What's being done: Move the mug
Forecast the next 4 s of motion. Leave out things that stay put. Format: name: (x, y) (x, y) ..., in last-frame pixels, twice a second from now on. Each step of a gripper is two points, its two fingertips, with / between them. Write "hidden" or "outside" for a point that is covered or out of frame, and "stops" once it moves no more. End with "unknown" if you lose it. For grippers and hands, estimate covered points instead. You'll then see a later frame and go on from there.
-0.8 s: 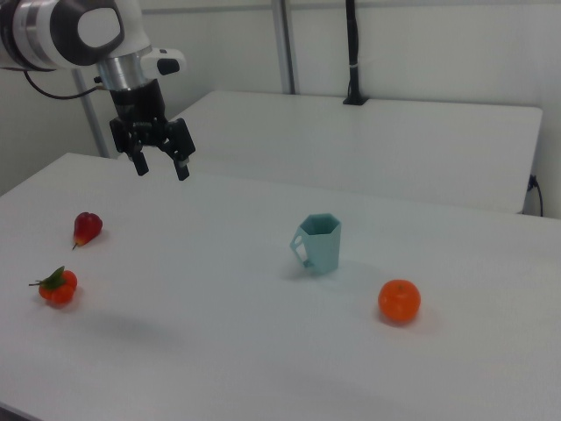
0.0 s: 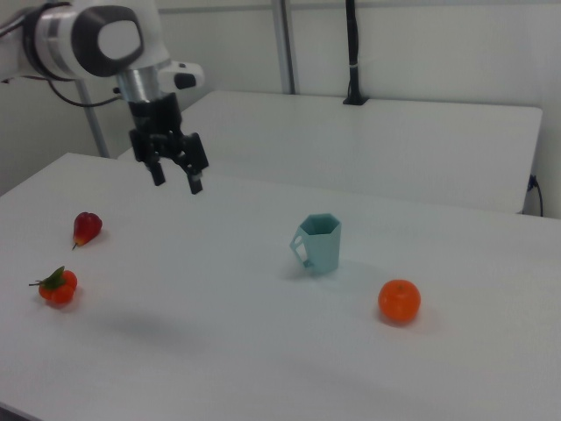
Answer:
teal hexagonal mug: (318, 244) (318, 244) (319, 243) (319, 242) (320, 240) (270, 251) (215, 263) (185, 270) (181, 272)
gripper: (200, 193)/(167, 186) (267, 223)/(244, 206) (304, 260)/(286, 238) (307, 260)/(299, 249) (306, 258)/(301, 253) (261, 257)/(256, 253) (178, 276)/(172, 273) (173, 287)/(161, 281) (167, 265)/(143, 258)

